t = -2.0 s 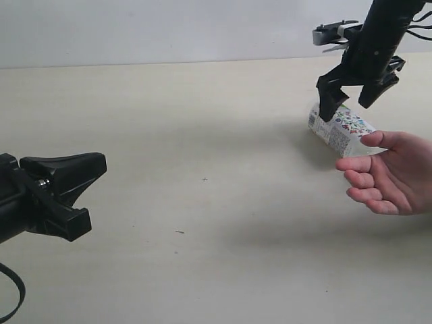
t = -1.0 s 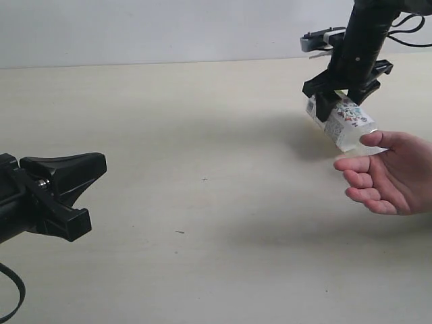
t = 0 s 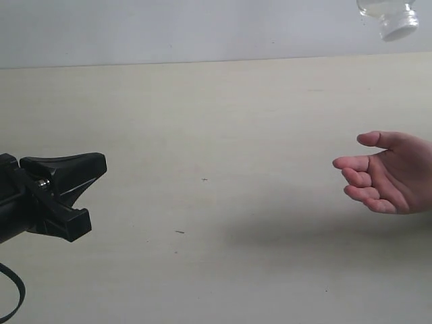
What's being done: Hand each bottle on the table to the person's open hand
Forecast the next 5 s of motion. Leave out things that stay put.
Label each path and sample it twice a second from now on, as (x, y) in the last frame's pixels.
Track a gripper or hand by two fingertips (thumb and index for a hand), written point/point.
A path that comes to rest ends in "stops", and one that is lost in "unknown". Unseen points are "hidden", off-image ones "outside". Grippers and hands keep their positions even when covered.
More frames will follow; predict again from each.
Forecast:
clear bottle with floral label: (387, 7) (401, 90) (404, 145) (393, 154) (389, 155) (389, 155) (388, 153) (389, 146) (404, 135) hidden hidden
person's hand: (358, 138)/(333, 163) (354, 136)/(330, 157) (352, 132)/(329, 150) (354, 129)/(331, 144) (360, 128)/(335, 141) (366, 127)/(339, 140) (367, 128)/(336, 142) (370, 127)/(335, 142) (391, 119)/(352, 133) outside outside
robot's right gripper: outside (369, 37)/(414, 35) (363, 136)/(408, 133) (346, 138)/(388, 136) (340, 136)/(381, 134) (331, 137)/(391, 135) (334, 125)/(401, 122) outside outside stops

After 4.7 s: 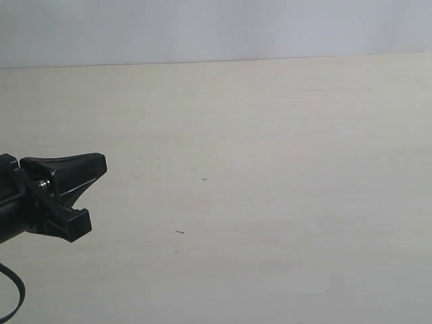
robot's left gripper: (110, 163)/(111, 163) (110, 163)/(111, 163) (110, 163)/(111, 163) (110, 163)/(111, 163) (110, 163)/(111, 163) (110, 163)/(111, 163) (91, 147)/(92, 147) outside outside outside outside

